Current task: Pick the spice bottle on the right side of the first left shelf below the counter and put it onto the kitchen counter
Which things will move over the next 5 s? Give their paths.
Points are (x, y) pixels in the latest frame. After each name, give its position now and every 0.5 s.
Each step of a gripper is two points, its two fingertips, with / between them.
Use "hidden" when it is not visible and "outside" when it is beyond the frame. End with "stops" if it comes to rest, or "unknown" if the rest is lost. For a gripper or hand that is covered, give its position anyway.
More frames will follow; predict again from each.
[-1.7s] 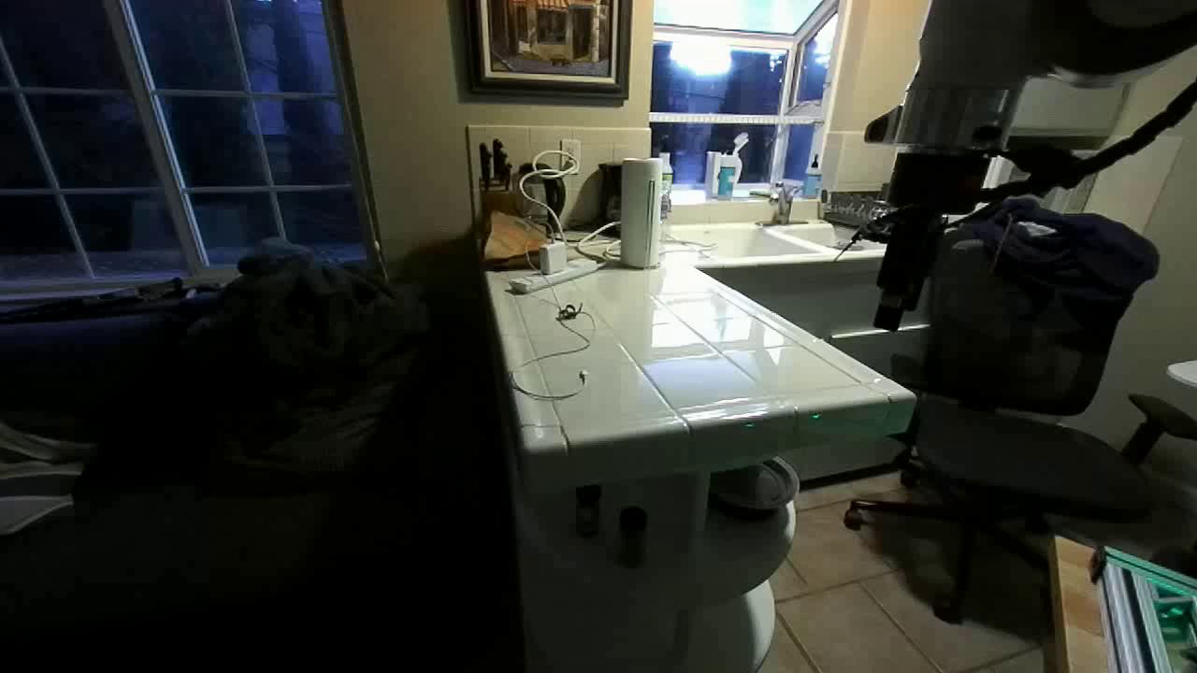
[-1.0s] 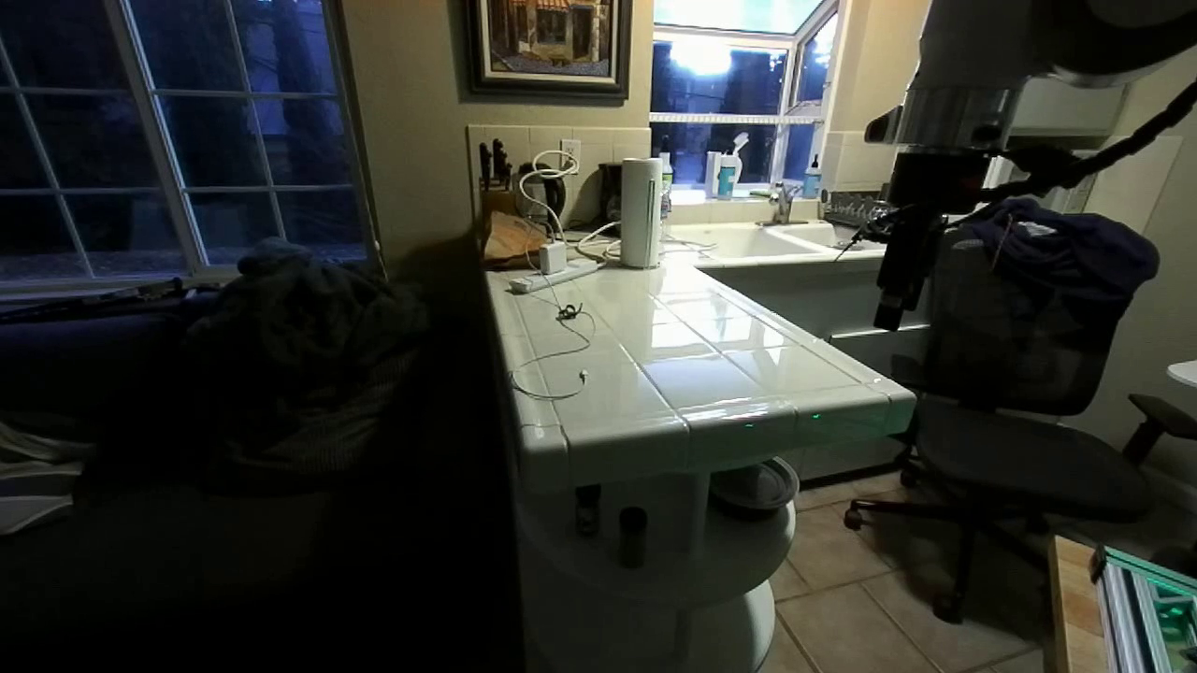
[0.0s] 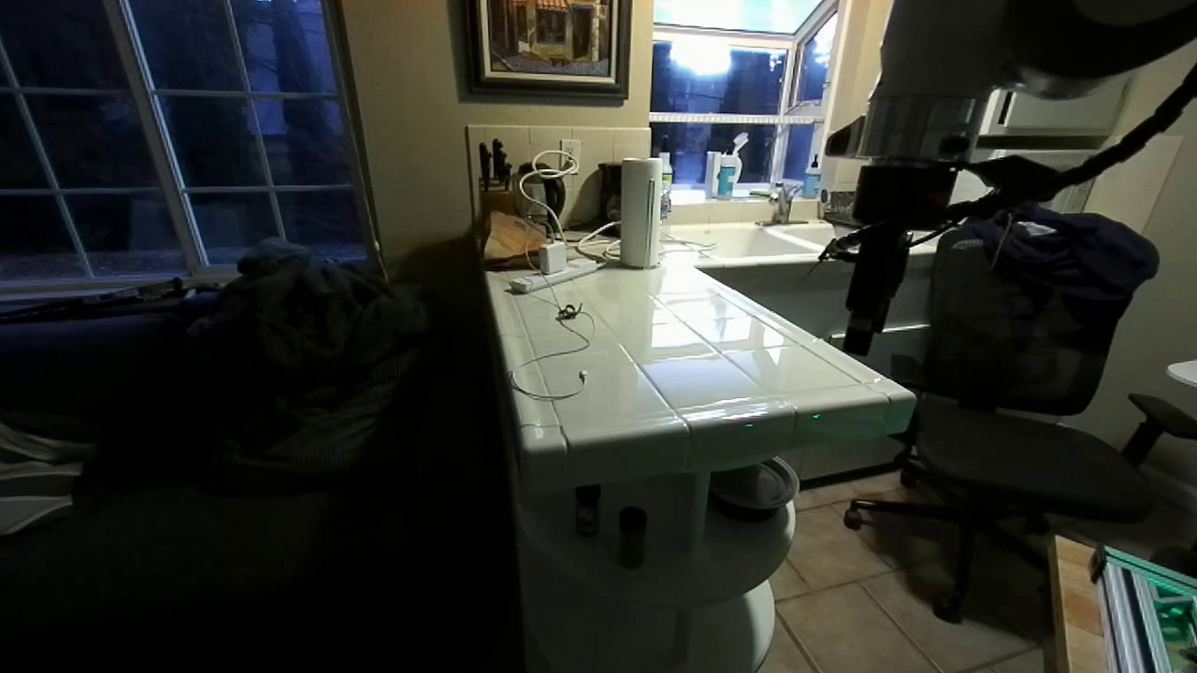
black two-finger gripper: (853, 353)/(873, 331) (779, 407)/(817, 379) (706, 460)/(761, 427) (640, 505)/(709, 467) (606, 521)/(674, 482) (596, 573)/(665, 535) (585, 624)/(656, 589) (585, 623)/(658, 589) (586, 621)/(659, 589) (588, 618)/(661, 592) (590, 610)/(665, 595)

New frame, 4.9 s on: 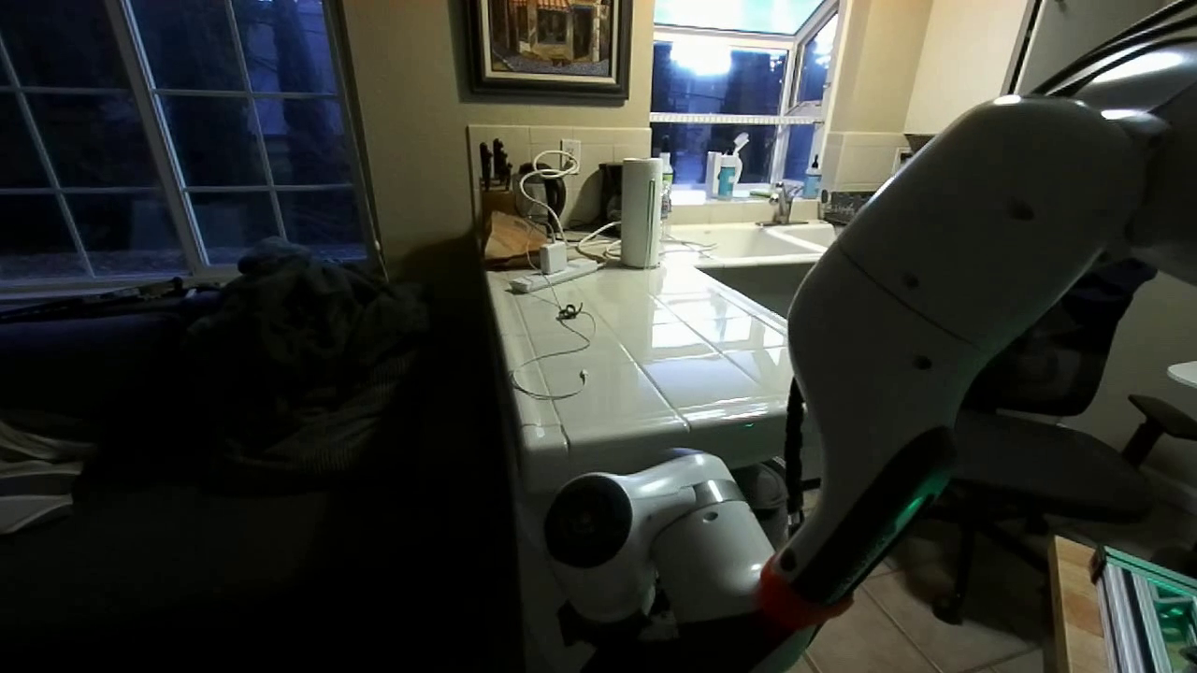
spice bottle with dark lid: hidden hidden hidden hidden hidden hidden hidden hidden hidden (570, 581) (538, 605)
black two-finger gripper: (589, 617)/(664, 600) (593, 592)/(668, 580) (597, 566)/(671, 559) (597, 565)/(671, 558) (597, 546)/(670, 542) (605, 536)/(661, 534) (617, 538)/(647, 538) (614, 541)/(644, 541) (595, 550)/(627, 550) (556, 585)/(590, 579) (520, 612)/(558, 602)

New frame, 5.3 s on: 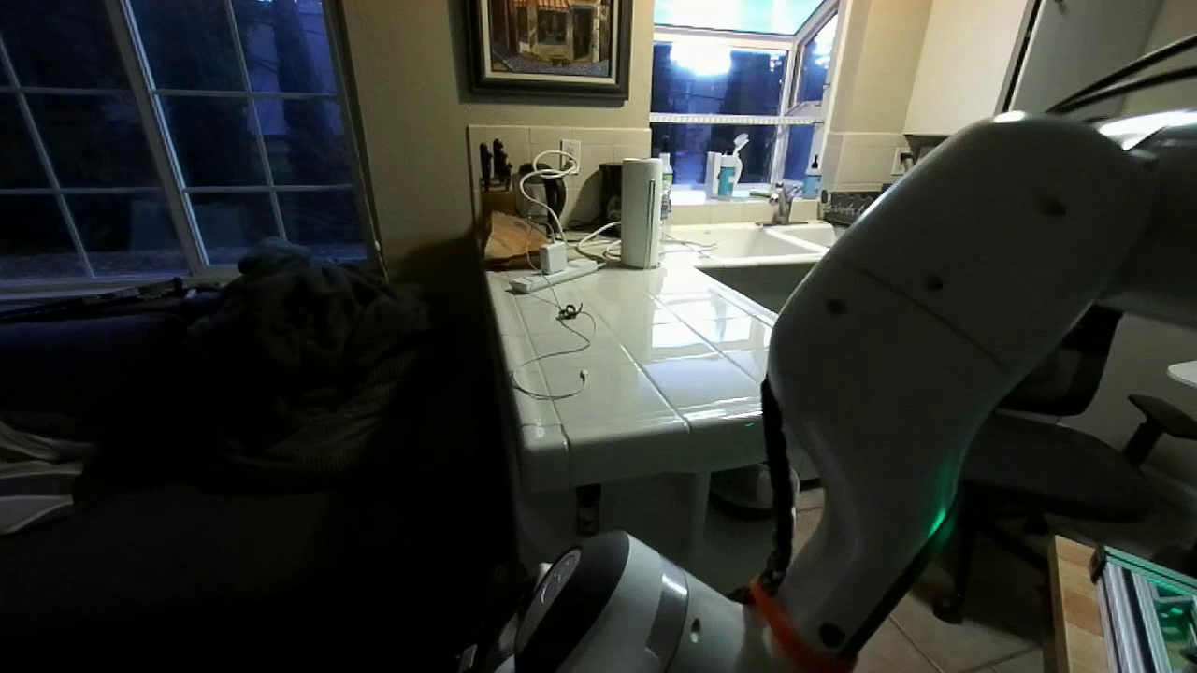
spice bottle with dark lid: (514, 609) (560, 542) (606, 475) (625, 450) (649, 380) (707, 369) (711, 355) (711, 341) hidden hidden hidden
black two-finger gripper: (496, 621)/(537, 606) (540, 555)/(581, 539) (584, 490)/(626, 473) (602, 465)/(643, 449) (625, 391)/(668, 378) (686, 375)/(727, 369) (691, 357)/(730, 353) (692, 340)/(730, 338) (669, 306)/(703, 304) (647, 322)/(680, 320) (639, 337)/(672, 335)

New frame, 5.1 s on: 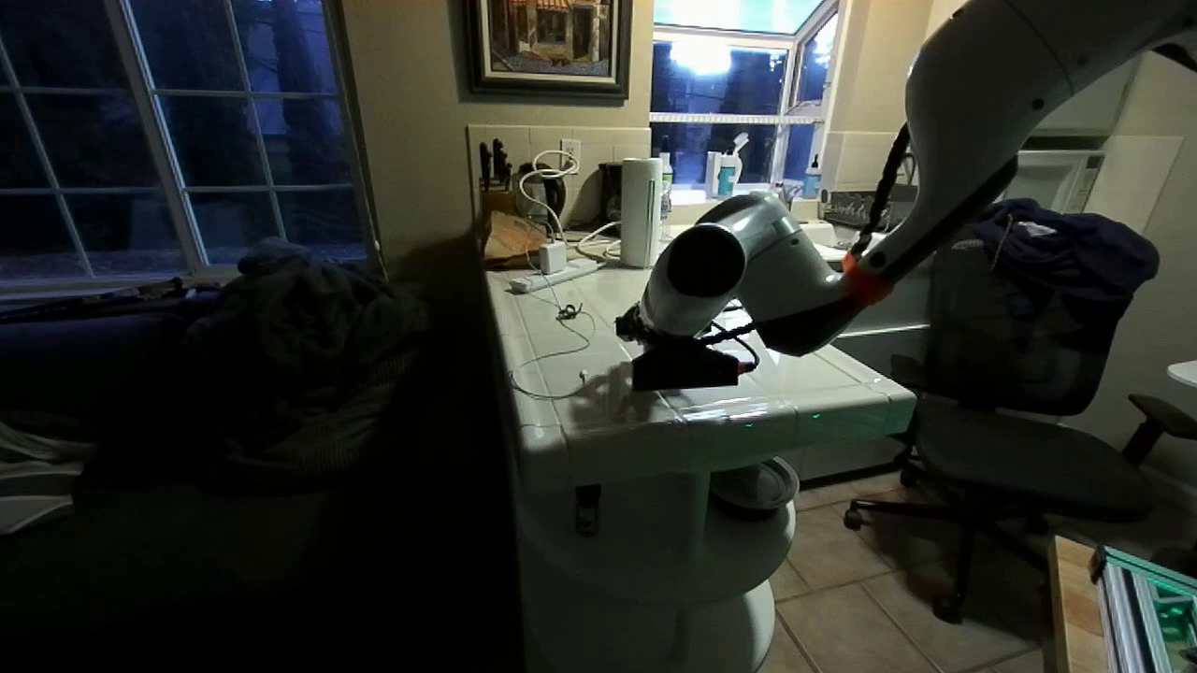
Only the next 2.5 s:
black two-finger gripper: (638, 338)/(671, 336) (624, 341)/(687, 338) (627, 363)/(700, 357) (653, 398)/(719, 387) (668, 409)/(732, 397) (677, 408)/(741, 398)

